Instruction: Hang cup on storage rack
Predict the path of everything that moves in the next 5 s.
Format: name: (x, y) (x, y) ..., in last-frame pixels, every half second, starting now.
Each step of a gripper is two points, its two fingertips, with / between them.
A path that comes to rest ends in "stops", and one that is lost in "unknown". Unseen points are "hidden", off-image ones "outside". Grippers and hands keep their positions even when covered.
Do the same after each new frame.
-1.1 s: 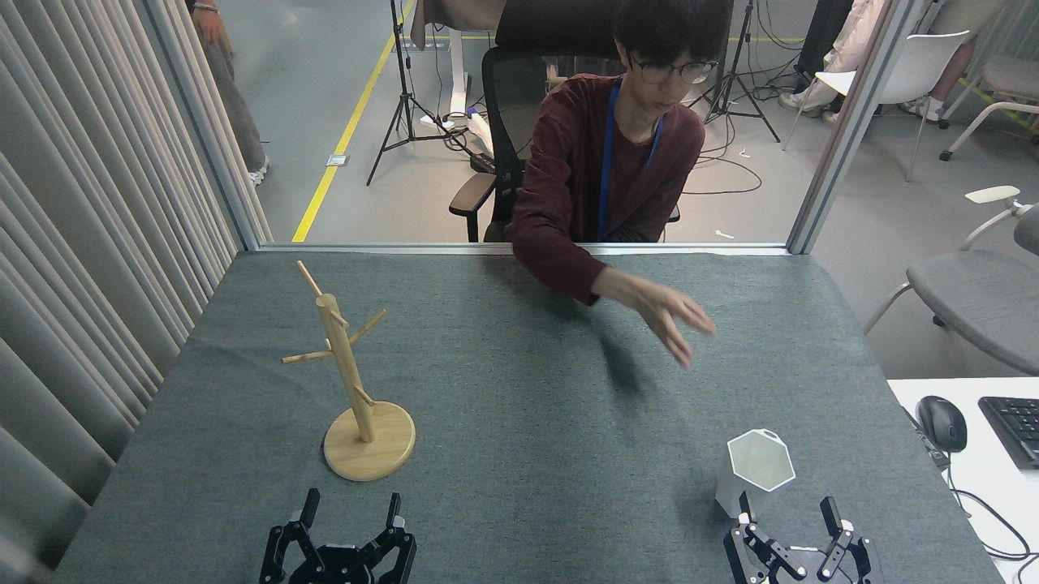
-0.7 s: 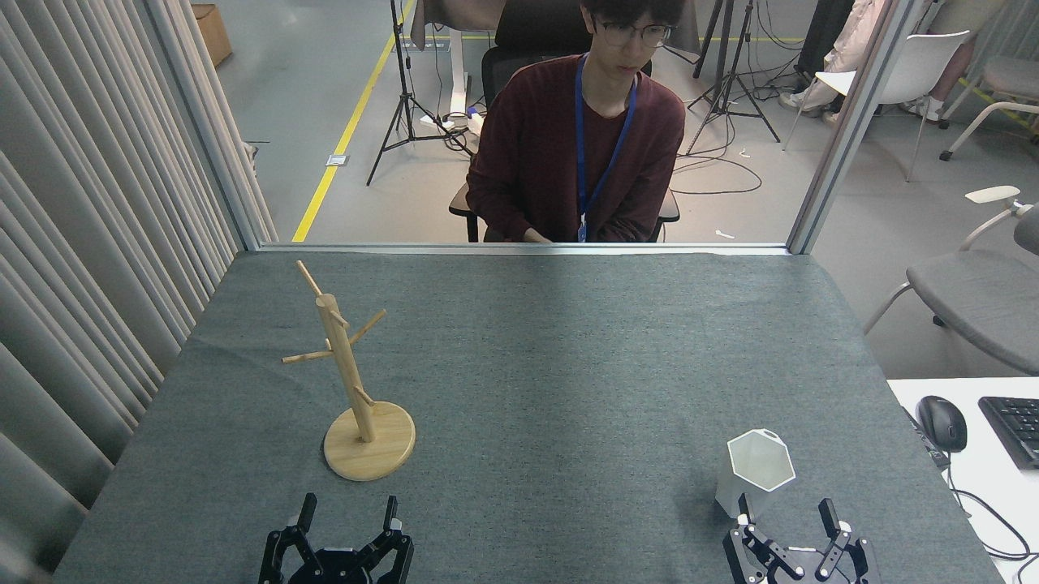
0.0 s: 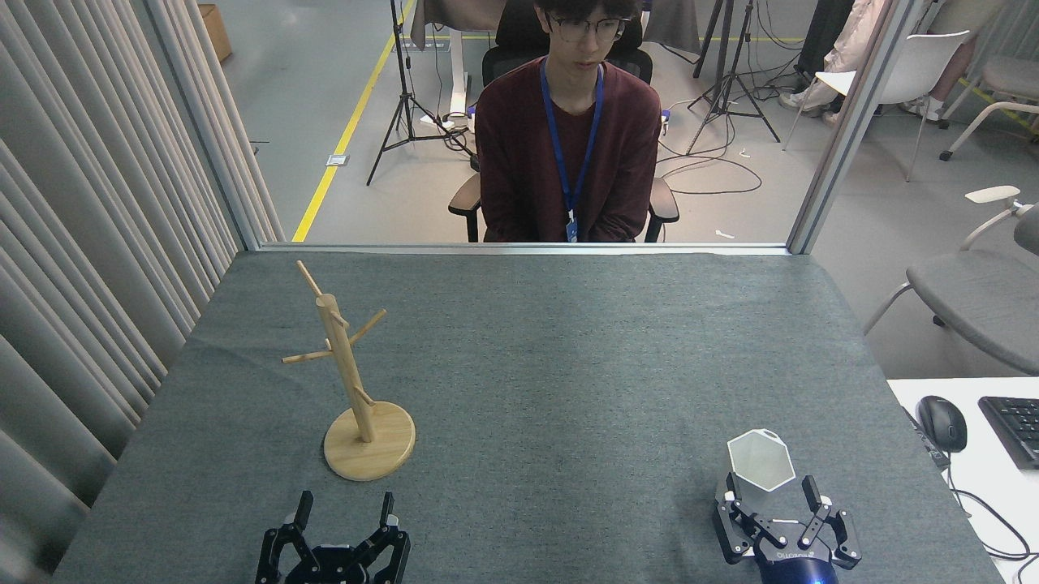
white hexagonal cup: (755, 474) (755, 474) (760, 456) (668, 414) (555, 433) (513, 467) (501, 496) (501, 498) (503, 494) (501, 489) (484, 486)
robot's left gripper: (313, 492)/(387, 491) (310, 493)/(384, 492) (310, 492)/(385, 492) (405, 493)/(476, 508) (480, 493)/(548, 522) (478, 490)/(546, 519) (476, 488)/(544, 516) (492, 480)/(528, 494) (492, 475)/(528, 488) (492, 474)/(529, 488) (480, 470)/(517, 483)
robot's right gripper: (801, 477)/(732, 476) (787, 465)/(722, 464) (768, 447)/(733, 446) (687, 392)/(649, 398) (540, 414)/(501, 431) (527, 447)/(486, 466) (508, 479)/(468, 501) (507, 482)/(466, 504) (532, 479)/(458, 517) (549, 432)/(467, 468) (794, 462)/(720, 452)

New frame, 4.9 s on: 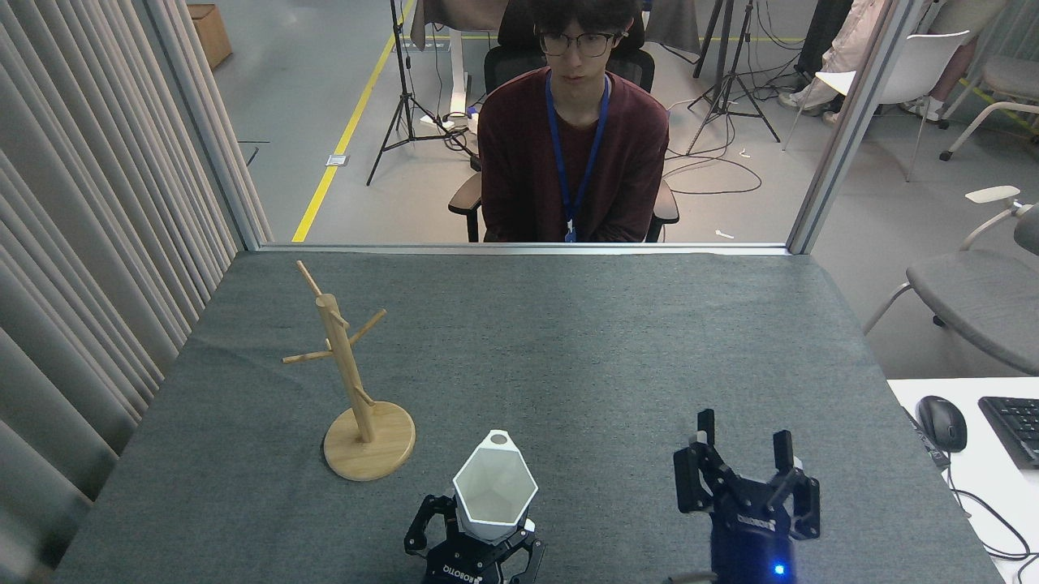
white hexagonal cup: (495, 487) (434, 478) (311, 441) (284, 409) (280, 393) (300, 394) (315, 389) (323, 391) stops
robot's left gripper: (484, 471)/(521, 484) (430, 467)/(467, 475) (290, 433)/(330, 428) (265, 394)/(304, 388) (263, 386)/(302, 384) (275, 388)/(314, 390) (268, 390)/(338, 399) (273, 394)/(344, 402) (273, 462)/(345, 462) (268, 493)/(343, 494) (281, 507)/(355, 509)
robot's right gripper: (779, 430)/(708, 414) (803, 504)/(728, 498) (807, 509)/(731, 504) (808, 508)/(732, 503) (805, 507)/(730, 502) stops

